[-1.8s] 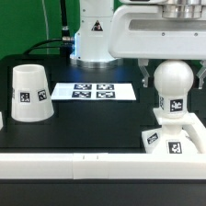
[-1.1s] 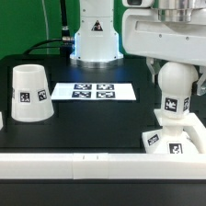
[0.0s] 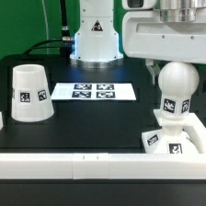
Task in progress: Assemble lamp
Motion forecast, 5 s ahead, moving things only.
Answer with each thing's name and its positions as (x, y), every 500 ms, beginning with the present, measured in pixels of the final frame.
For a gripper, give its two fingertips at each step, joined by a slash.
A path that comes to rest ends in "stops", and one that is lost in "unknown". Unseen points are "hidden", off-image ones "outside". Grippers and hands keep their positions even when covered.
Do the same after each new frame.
white lamp bulb: (178, 90) (177, 90) (178, 89) (177, 89) (177, 89) (177, 89) (177, 89) (178, 89) (178, 90) (174, 90) (167, 89)
white lamp base: (173, 140) (173, 140) (173, 140) (173, 140) (173, 140) (173, 140) (173, 140) (173, 140) (173, 141) (169, 140) (162, 139)
gripper: (162, 86)/(204, 91) (157, 89)/(204, 88) (161, 86)/(201, 81) (167, 89)/(192, 80) (176, 92)/(179, 81) (184, 93)/(168, 82) (181, 93)/(167, 84) (171, 93)/(172, 84) (165, 91)/(182, 85) (159, 88)/(188, 86) (147, 86)/(185, 88)

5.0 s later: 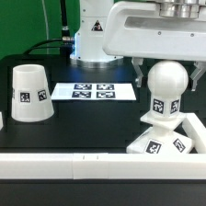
white lamp shade: (31, 94) (31, 94) (31, 94) (31, 94) (31, 94) (31, 94) (31, 94) (32, 94) (36, 93) (55, 80) (84, 60)
gripper: (147, 86)/(185, 88) (142, 75)/(186, 77) (120, 49)/(163, 51) (99, 41)/(140, 41) (56, 44)/(95, 42) (40, 51)/(77, 49) (35, 67)/(70, 65) (36, 74)/(67, 73) (49, 73)/(55, 73) (54, 72)/(57, 72) (98, 41)/(100, 40)

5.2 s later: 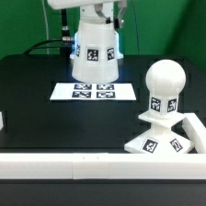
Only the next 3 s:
white lamp shade: (96, 52) (107, 46) (142, 17) (156, 32) (164, 59) (167, 75) (164, 91)
gripper: (112, 28)/(115, 28) (120, 23)/(123, 22) outside (185, 10)/(188, 9) (183, 23)/(186, 22) (189, 46)/(192, 45) (186, 52)/(189, 51)

